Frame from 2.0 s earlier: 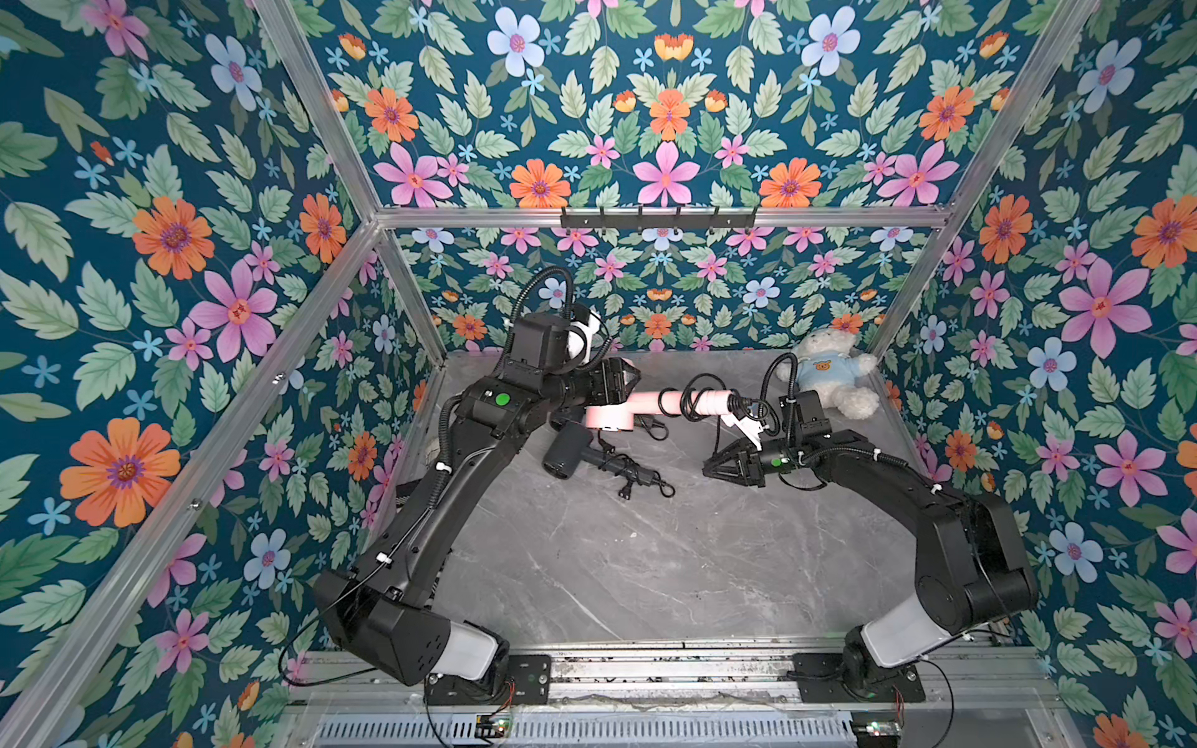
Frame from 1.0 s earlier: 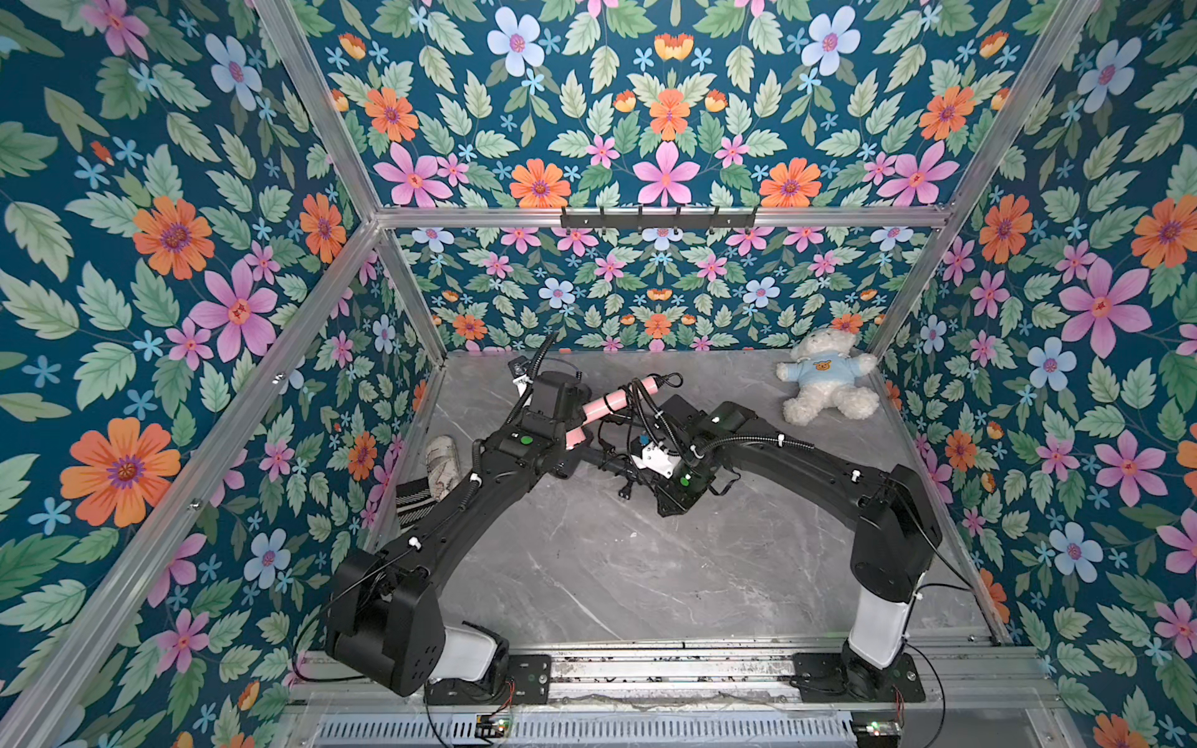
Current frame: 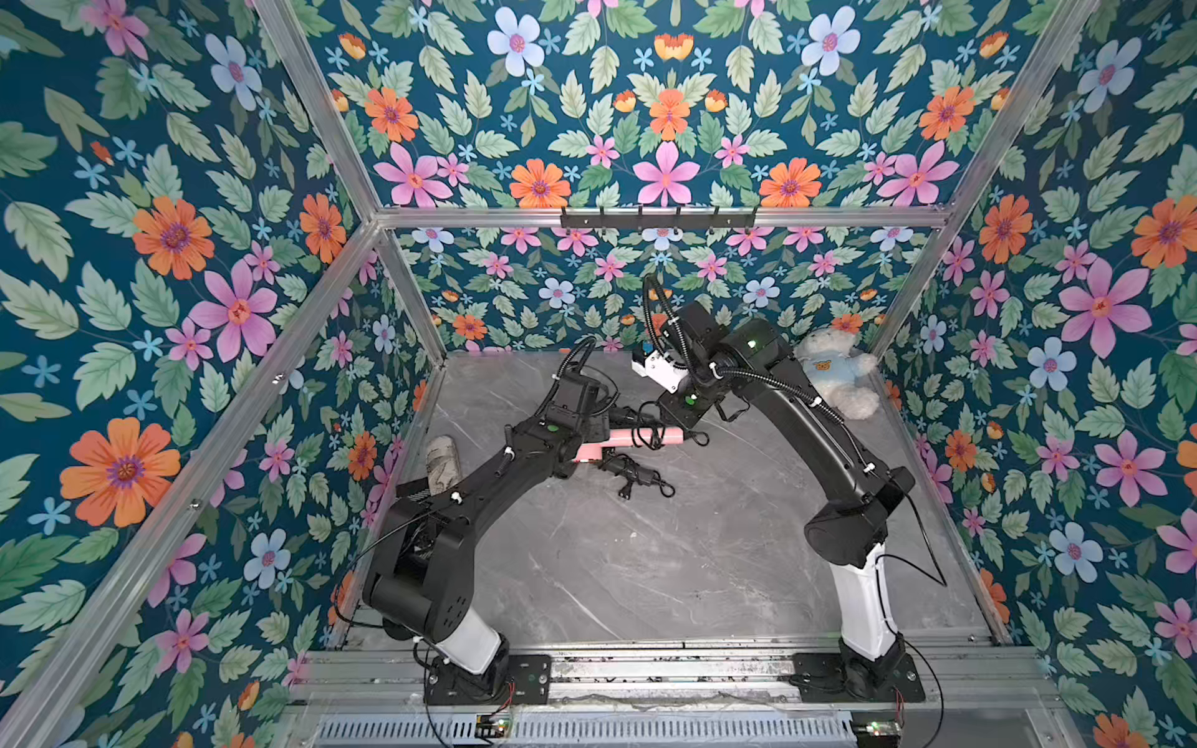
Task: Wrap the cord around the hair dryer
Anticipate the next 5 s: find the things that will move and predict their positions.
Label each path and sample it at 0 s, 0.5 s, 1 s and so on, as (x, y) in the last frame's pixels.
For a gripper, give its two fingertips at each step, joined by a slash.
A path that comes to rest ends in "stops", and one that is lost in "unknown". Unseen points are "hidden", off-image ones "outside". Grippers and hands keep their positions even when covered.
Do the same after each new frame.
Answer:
pink hair dryer with black cord: (619, 439) (630, 475) (635, 452) (640, 428) (628, 423) (619, 430) (633, 439) (647, 462) (659, 493) (660, 508) (660, 511)
robot's left gripper: (568, 418)/(603, 417) (609, 439)/(634, 451) (613, 417)/(632, 423) (600, 408)/(622, 401) (586, 424)/(606, 404) (562, 435)/(590, 414) (569, 429)/(605, 417) (585, 442)/(623, 438) (615, 470)/(652, 473) (624, 489)/(661, 492) (630, 495)/(665, 498)
robot's right gripper: (665, 419)/(673, 410) (701, 443)/(708, 435) (678, 446)/(683, 440) (674, 440)/(680, 435) (658, 454)/(665, 448) (655, 456)/(664, 447) (651, 472)/(659, 466) (673, 486)/(683, 484) (690, 522)/(700, 523) (696, 539)/(707, 539) (700, 543)/(710, 543)

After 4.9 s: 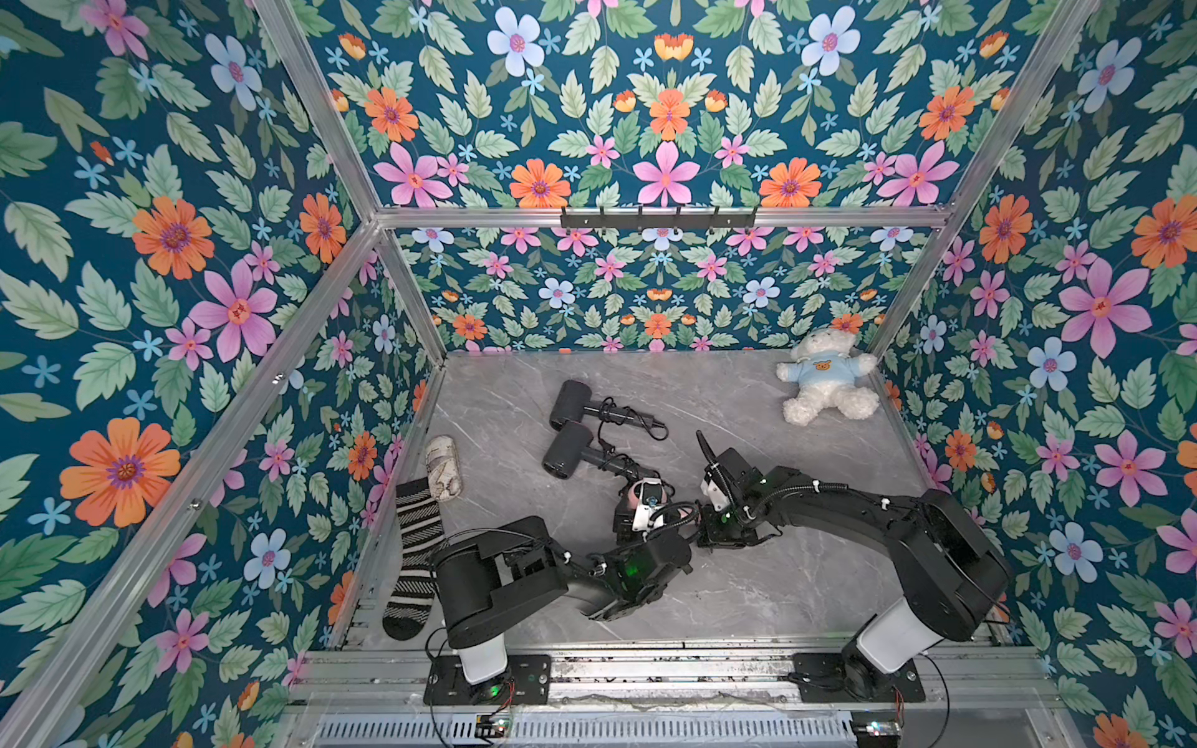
robot's left gripper: (629, 494)/(665, 498) (632, 496)/(671, 502) (637, 487)/(686, 498) (617, 475)/(666, 472) (603, 497)/(648, 484) (622, 482)/(668, 472) (616, 506)/(662, 504) (615, 513)/(658, 513) (622, 509)/(656, 511) (619, 503)/(655, 509) (610, 508)/(645, 518)

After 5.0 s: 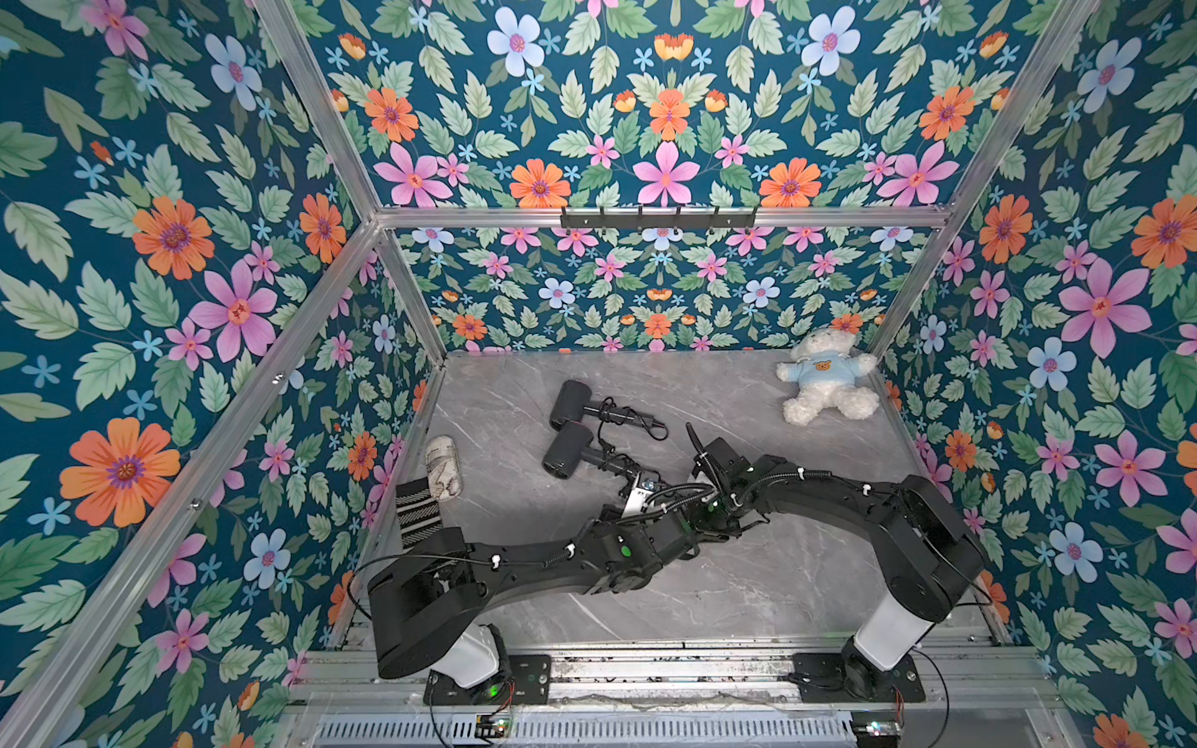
robot's left gripper: (610, 508)/(645, 518) (619, 517)/(651, 528) (614, 535)/(646, 543) (605, 545)/(648, 558) (612, 542)/(658, 554) (621, 537)/(667, 551) (598, 511)/(646, 520) (501, 463)/(551, 458) (444, 479)/(493, 464) (451, 462)/(498, 449) (461, 458)/(508, 448)
robot's right gripper: (682, 539)/(692, 541) (684, 547)/(694, 548) (683, 551)/(692, 553) (680, 549)/(690, 550) (674, 544)/(692, 546) (682, 549)/(717, 551) (694, 530)/(729, 533) (758, 461)/(800, 462) (793, 462)/(840, 460) (805, 463)/(853, 467) (798, 462)/(843, 466)

